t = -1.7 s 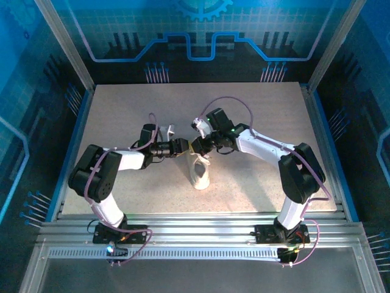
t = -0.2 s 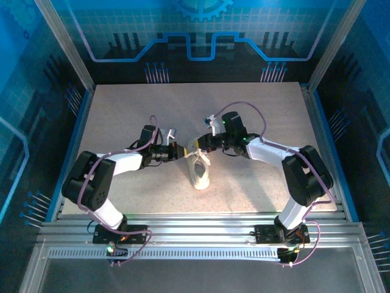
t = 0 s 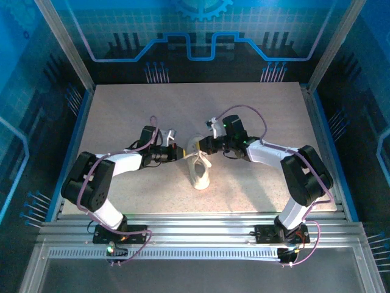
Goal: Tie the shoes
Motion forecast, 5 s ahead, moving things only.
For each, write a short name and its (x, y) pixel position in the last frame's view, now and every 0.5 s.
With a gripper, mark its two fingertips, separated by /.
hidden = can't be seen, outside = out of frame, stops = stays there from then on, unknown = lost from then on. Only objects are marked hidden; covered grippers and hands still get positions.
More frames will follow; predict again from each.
robot's left gripper: (185, 154)/(185, 154) (184, 155)/(184, 155) (182, 153)/(183, 153) (182, 144)/(188, 147) (193, 144)/(198, 148) (201, 147)/(204, 150) (201, 149)/(203, 150) (200, 151)/(202, 152) (192, 149)/(196, 152) (187, 149)/(193, 154) (191, 166)/(196, 170)
robot's right gripper: (198, 145)/(198, 145) (202, 143)/(202, 143) (203, 145)/(203, 145) (197, 143)/(203, 144) (206, 134)/(212, 135) (204, 142)/(207, 143) stops

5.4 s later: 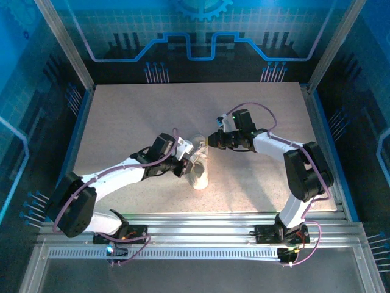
robot's left gripper: (190, 164)/(192, 166) (181, 158)/(186, 161) (170, 150)/(180, 150) (179, 151)/(187, 148) (190, 146)/(190, 146) (188, 149)/(188, 149) (185, 155)/(185, 155) (182, 156)/(182, 156) (181, 158)/(181, 158) (169, 152)/(177, 150) (187, 140)/(194, 145)
robot's right gripper: (206, 143)/(206, 143) (207, 144)/(207, 144) (207, 148)/(207, 148) (207, 148)/(207, 148) (207, 147)/(207, 147) (211, 149)/(211, 149) (214, 151)/(214, 151) (217, 151)/(217, 151) (219, 152)/(219, 152) (220, 137)/(227, 139) (211, 166)/(212, 166)

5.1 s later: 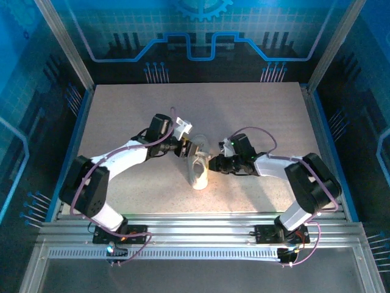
robot's left gripper: (190, 143)/(197, 148) (194, 147)/(199, 151) (193, 148)/(199, 154) (194, 144)/(199, 151) (197, 150)/(199, 154) (197, 150)/(200, 153) (196, 150)/(199, 153) (197, 149)/(200, 151) (193, 146)/(200, 150) (165, 130)/(180, 130) (157, 134)/(171, 129)
robot's right gripper: (208, 167)/(211, 168) (204, 157)/(209, 159) (203, 150)/(208, 152) (211, 156)/(215, 158) (205, 157)/(208, 158) (204, 156)/(204, 156) (208, 158)/(208, 158) (215, 159)/(215, 159) (216, 160)/(220, 161) (218, 151)/(224, 154) (208, 149)/(214, 154)

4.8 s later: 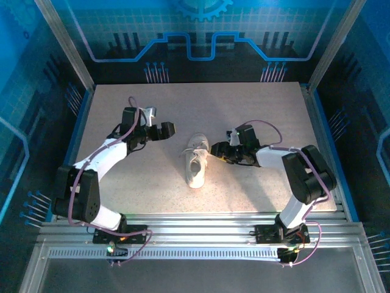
robot's left gripper: (157, 131)/(173, 129) (166, 147)/(174, 140) (179, 152)/(185, 143) (185, 152)/(188, 146) (185, 145)/(185, 145) (185, 148)/(185, 147) (184, 149)/(185, 149) (183, 151)/(183, 151) (182, 148)/(183, 148) (180, 149)/(181, 149) (178, 153)/(178, 153)
robot's right gripper: (210, 152)/(217, 156) (207, 147)/(213, 151) (205, 145)/(210, 149) (204, 145)/(207, 147) (206, 145)/(209, 147) (207, 148)/(213, 152) (201, 148)/(207, 153) (206, 147)/(206, 147) (208, 148)/(208, 148) stops

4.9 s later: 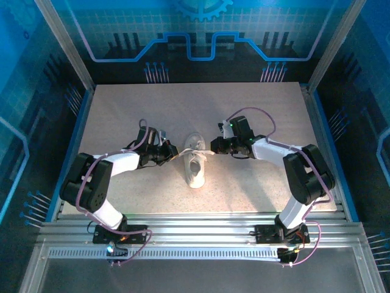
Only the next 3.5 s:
robot's left gripper: (178, 153)/(178, 153) (176, 157)/(177, 157) (175, 156)/(175, 156) (149, 146)/(160, 140) (120, 139)/(142, 138) (128, 142)/(149, 143) (129, 136)/(150, 137) (128, 135)/(148, 135)
robot's right gripper: (211, 147)/(211, 147) (212, 149)/(212, 149) (213, 149)/(213, 149) (220, 132)/(232, 132) (250, 139)/(271, 137) (251, 145)/(271, 142) (251, 137)/(271, 134) (250, 137)/(270, 133)

